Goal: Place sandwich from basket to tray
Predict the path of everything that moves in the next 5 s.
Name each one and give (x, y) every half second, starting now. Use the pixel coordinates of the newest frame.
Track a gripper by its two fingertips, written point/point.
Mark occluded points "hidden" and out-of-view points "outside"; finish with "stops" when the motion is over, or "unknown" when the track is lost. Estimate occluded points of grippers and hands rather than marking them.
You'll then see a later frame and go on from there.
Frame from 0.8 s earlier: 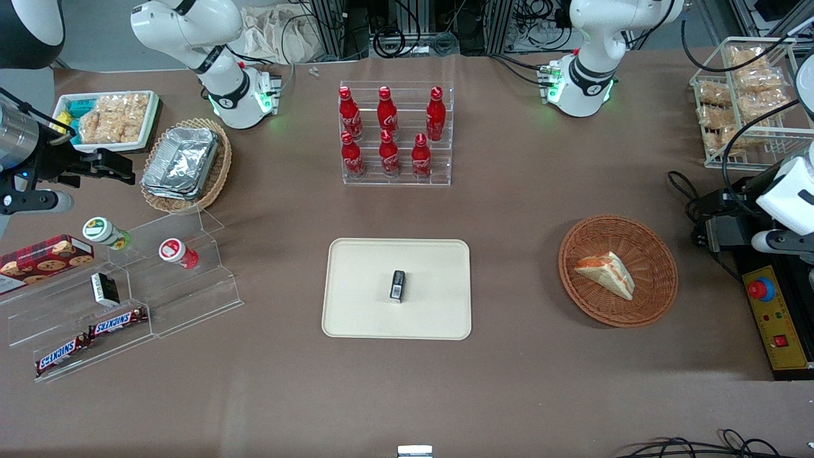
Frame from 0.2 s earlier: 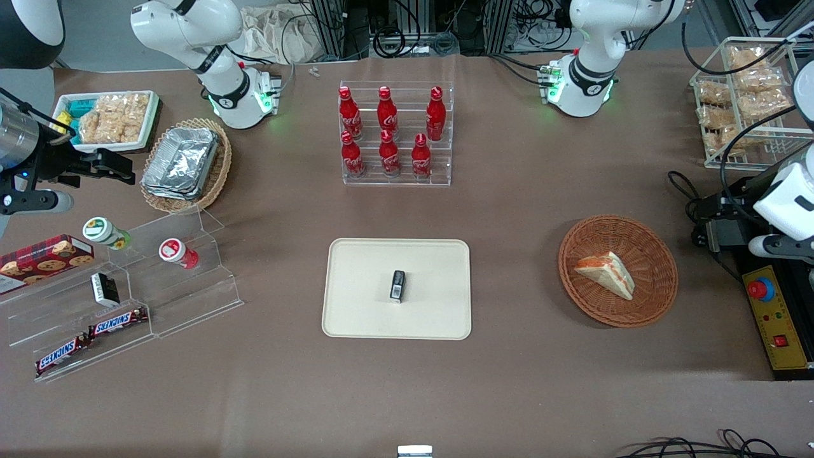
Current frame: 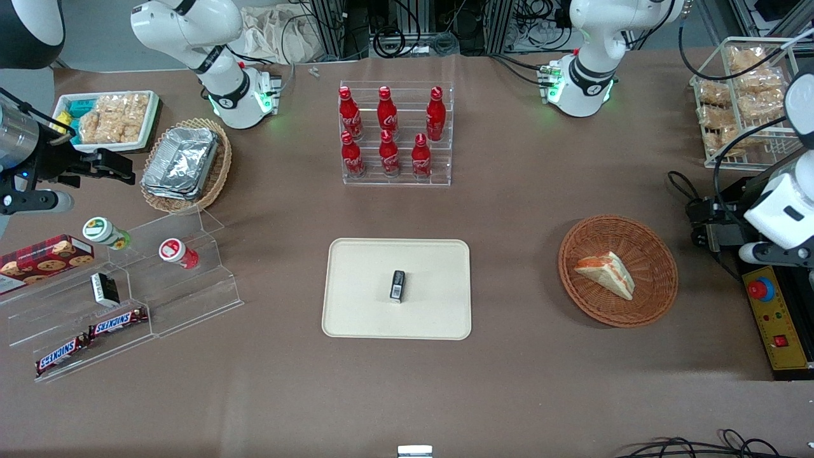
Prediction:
triangular sandwich: (608, 274) (608, 274) (608, 274) (608, 274) (608, 274) (608, 274) (608, 274) (610, 273) (609, 254) (607, 234) (557, 249)
gripper: (692, 231)/(745, 234) (649, 255)/(693, 253) (624, 270)/(661, 257) (621, 281)/(644, 254) (617, 287)/(631, 257) (613, 285)/(626, 255) (612, 283)/(621, 259) (614, 274)/(617, 268) (633, 240)/(636, 235) (613, 229)/(619, 226) (569, 228)/(575, 227)

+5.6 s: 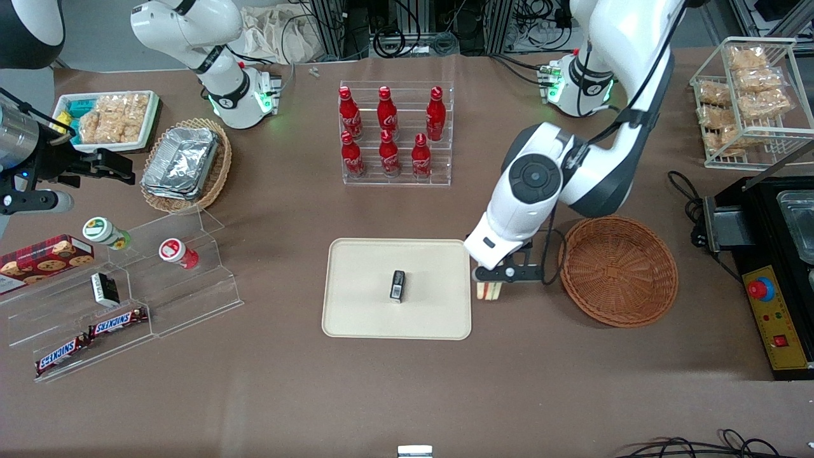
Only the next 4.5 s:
triangular sandwich: (490, 270) (471, 275) (460, 279) stops
gripper: (489, 259)/(495, 259) (466, 274)/(471, 274) (460, 274)/(466, 274) (455, 274)/(463, 274) (446, 276)/(467, 276) (439, 276)/(474, 276) (439, 277)/(473, 277) (438, 277)/(472, 277) (450, 265)/(488, 263) (517, 247)/(560, 245)

